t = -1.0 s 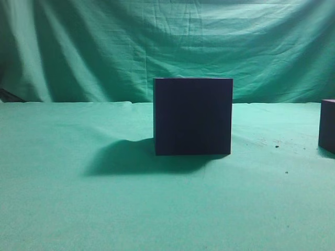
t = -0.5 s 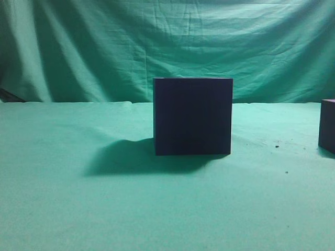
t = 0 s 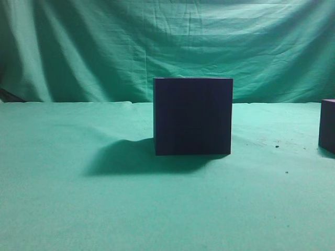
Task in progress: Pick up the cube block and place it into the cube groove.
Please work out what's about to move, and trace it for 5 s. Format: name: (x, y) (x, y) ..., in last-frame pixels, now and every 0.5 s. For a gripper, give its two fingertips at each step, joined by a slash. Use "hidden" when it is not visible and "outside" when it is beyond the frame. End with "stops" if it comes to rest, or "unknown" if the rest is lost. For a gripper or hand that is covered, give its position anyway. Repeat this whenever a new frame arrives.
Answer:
small purple cube: (328, 126) (328, 126) (328, 126) (328, 126) (328, 126) (328, 126) (325, 101) (284, 78) (230, 57) (194, 49) (191, 53)
robot gripper: outside outside outside outside (320, 86)/(334, 86) (323, 108)/(334, 108) (318, 95)/(334, 95) (269, 72)/(299, 72) (206, 51)/(252, 50) (165, 42)/(220, 41) (164, 45)/(216, 45)

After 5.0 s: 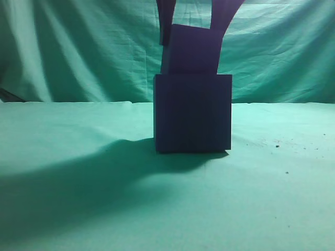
small purple cube: (191, 53) (190, 54) (191, 58) (194, 62) (196, 64) hidden hidden hidden hidden hidden hidden
robot gripper: (164, 45)/(216, 45) (162, 48)/(215, 46) (163, 52)/(216, 50) (164, 57)/(218, 54) (160, 55)/(222, 53) (152, 47)/(225, 48) outside outside outside outside outside

